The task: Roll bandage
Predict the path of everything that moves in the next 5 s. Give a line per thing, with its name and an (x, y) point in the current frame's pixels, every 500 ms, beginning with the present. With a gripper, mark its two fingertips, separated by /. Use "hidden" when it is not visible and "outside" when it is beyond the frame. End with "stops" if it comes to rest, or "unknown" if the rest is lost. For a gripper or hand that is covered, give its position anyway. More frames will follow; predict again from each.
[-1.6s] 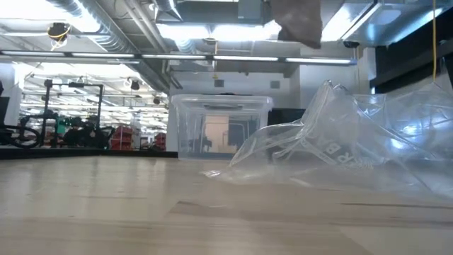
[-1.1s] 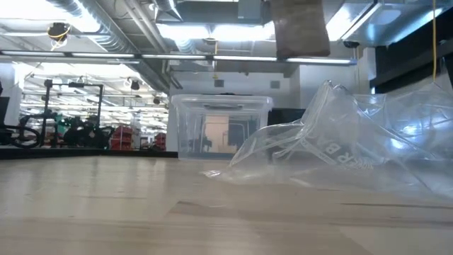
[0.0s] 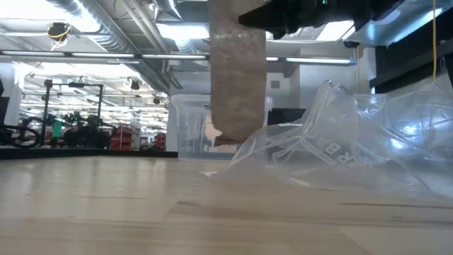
tan elastic bandage: (238, 57) (258, 47) (262, 18) (251, 20) (252, 15) (253, 19) (255, 40) (238, 88) (218, 109) (218, 82) (234, 59)
robot's left gripper: outside outside (208, 13)/(208, 13) (223, 33)/(223, 34) (223, 17)/(222, 17) outside outside (201, 91)/(201, 90) (199, 90)/(199, 90) (214, 27)/(214, 25) outside
robot's right gripper: (239, 20)/(239, 20) outside outside outside outside (250, 51)/(250, 52) (254, 80)/(256, 86) (250, 88)/(256, 92) (249, 71)/(254, 90) (279, 52)/(277, 70) (305, 3)/(292, 26)

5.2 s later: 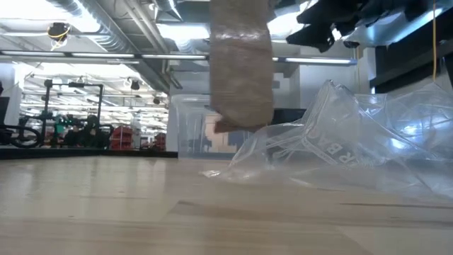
tan elastic bandage: (241, 51) (244, 50) (242, 48) (240, 49) (246, 48) (285, 48) (271, 46) (266, 43) (263, 41) (261, 41) (262, 35)
robot's right gripper: (295, 20)/(286, 41) (269, 21)/(259, 42) (279, 49)/(269, 67) (259, 14)/(250, 36) (253, 26)/(252, 27) (283, 37)/(283, 37) (273, 27)/(273, 28) (269, 13)/(268, 17) (284, 18)/(279, 29) (275, 49)/(268, 56) (276, 29)/(276, 29)

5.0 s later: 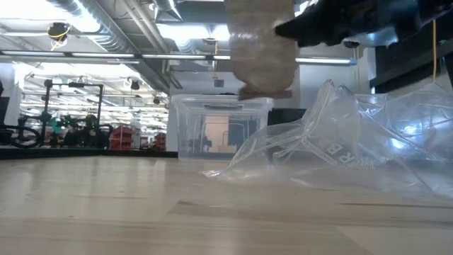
tan elastic bandage: (262, 35) (251, 25) (239, 14) (228, 3) (225, 2) (222, 2) (235, 6) (251, 16) (247, 16) (247, 20) (235, 28)
robot's left gripper: outside outside outside outside/(207, 0) (214, 28)/(214, 28) outside outside outside outside outside (209, 13)/(209, 13)
robot's right gripper: (276, 29)/(276, 29) outside outside outside outside outside (239, 20)/(239, 20) (253, 31)/(252, 34) (242, 21)/(244, 45) (247, 17)/(250, 49) outside/(239, 28)

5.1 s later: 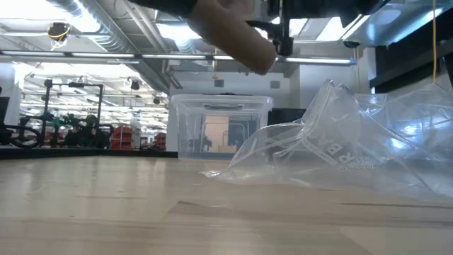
tan elastic bandage: (232, 30) (237, 44) (245, 61) (245, 52) (248, 37) (256, 39) (255, 40) (255, 36) (248, 22) (243, 9) (245, 15)
robot's left gripper: (210, 20)/(209, 20) (201, 35)/(201, 35) (204, 24)/(203, 23) outside outside outside outside outside outside outside outside
robot's right gripper: outside/(238, 20) (267, 14)/(274, 54) (272, 62)/(281, 90) (272, 48)/(271, 77) (293, 25)/(280, 51) (295, 26)/(285, 51) (274, 13)/(266, 37) (250, 30)/(250, 31) outside/(249, 0) outside outside

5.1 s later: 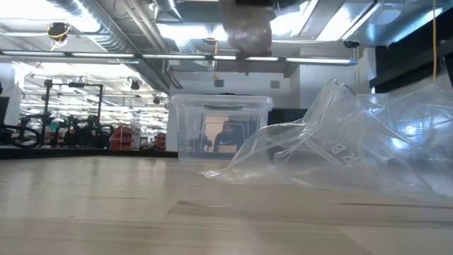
tan elastic bandage: (245, 16) (253, 30) (261, 26) (253, 33) (249, 37) (245, 37) (249, 35) (248, 35) (248, 35) (250, 33) (252, 28)
robot's right gripper: (236, 5)/(236, 5) (244, 25)/(244, 25) (248, 12)/(247, 13) (244, 19)/(244, 20) (245, 24)/(245, 29) (262, 22)/(261, 32) (286, 14)/(279, 29) (293, 35)/(287, 51) (288, 24)/(282, 42) (288, 35)/(278, 51) (266, 49)/(262, 56)

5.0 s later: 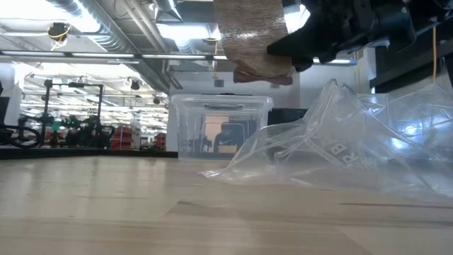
tan elastic bandage: (252, 28) (266, 18) (260, 6) (262, 5) hidden hidden hidden (270, 25) (271, 21) (262, 25) (266, 39)
robot's left gripper: outside outside outside (237, 6)/(237, 7) (247, 7)/(247, 7) outside outside outside outside (236, 10)/(236, 10) (237, 3)/(238, 3)
robot's right gripper: (266, 49)/(262, 56) (276, 16)/(276, 17) outside outside outside outside (258, 54)/(258, 54) (265, 64)/(264, 66) (266, 45)/(264, 66) outside/(261, 26) (293, 5)/(286, 31)

